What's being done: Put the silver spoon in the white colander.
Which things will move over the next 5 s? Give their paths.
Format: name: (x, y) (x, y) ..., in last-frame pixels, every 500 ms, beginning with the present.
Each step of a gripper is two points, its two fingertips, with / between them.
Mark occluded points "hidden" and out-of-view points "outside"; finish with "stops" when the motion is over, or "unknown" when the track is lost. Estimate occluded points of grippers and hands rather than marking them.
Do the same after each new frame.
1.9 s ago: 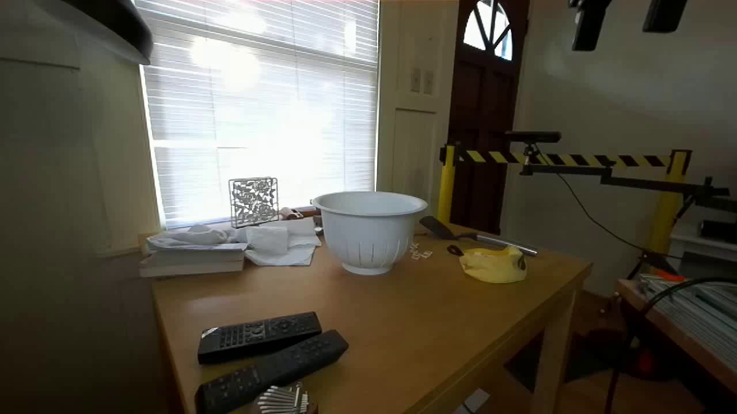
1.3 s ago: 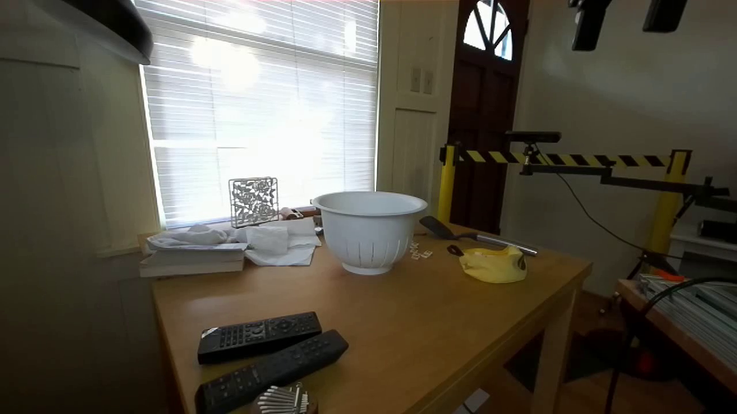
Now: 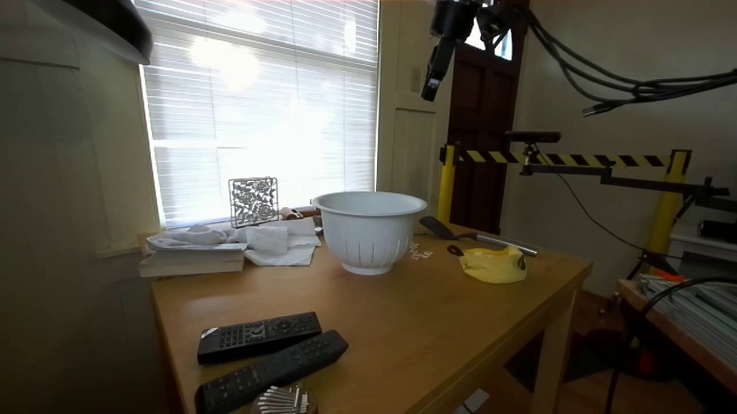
gripper: (426, 98)/(428, 100) (420, 103)/(418, 106) (410, 113)/(408, 117) (401, 140)/(402, 145) (400, 174)/(399, 180) (398, 177)/(397, 184) (406, 201)/(408, 207) (398, 214)/(405, 221) (398, 222)/(406, 231) (402, 230)/(407, 235) (400, 230)/(405, 235)

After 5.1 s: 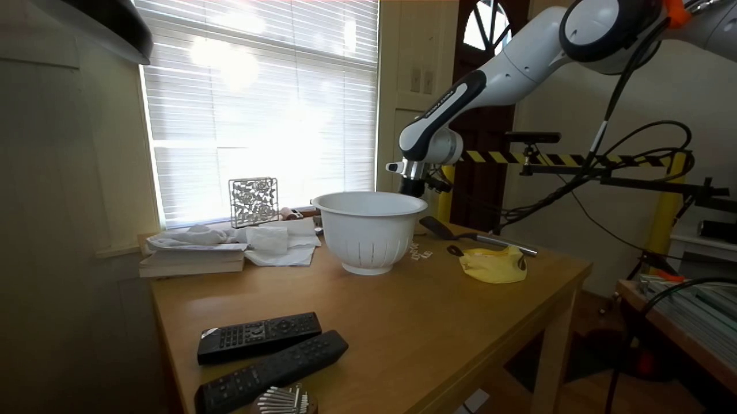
silver spoon: (401, 233) (401, 233) (401, 234) (401, 236) (401, 238) (401, 238) (401, 238) (401, 238) (401, 238) (401, 238) (397, 201)
gripper: (400, 231)/(405, 235) (406, 235)/(411, 239) (416, 238)/(422, 240) (404, 230)/(407, 234) (412, 232)/(411, 236) (411, 221)/(408, 225) (414, 230)/(410, 234) (407, 232)/(403, 236) (408, 235)/(405, 238) (408, 238)/(407, 239) (399, 210)/(398, 211)

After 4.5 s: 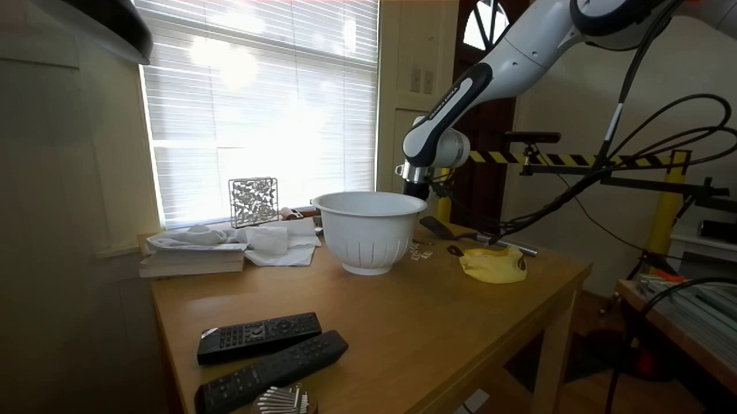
silver spoon: (401, 238) (396, 199) (392, 159) (405, 153) (413, 173) (402, 195) (396, 195) (382, 200) (369, 217) (365, 232) (365, 235)
gripper: (407, 238)/(407, 239) (398, 206)/(398, 207) (396, 160)/(396, 161) (411, 154)/(413, 154) (420, 173)/(423, 173) (405, 190)/(408, 191) (401, 189)/(405, 191) (386, 191)/(389, 193) (372, 205)/(376, 206) (367, 218)/(371, 219) (367, 223)/(370, 224)

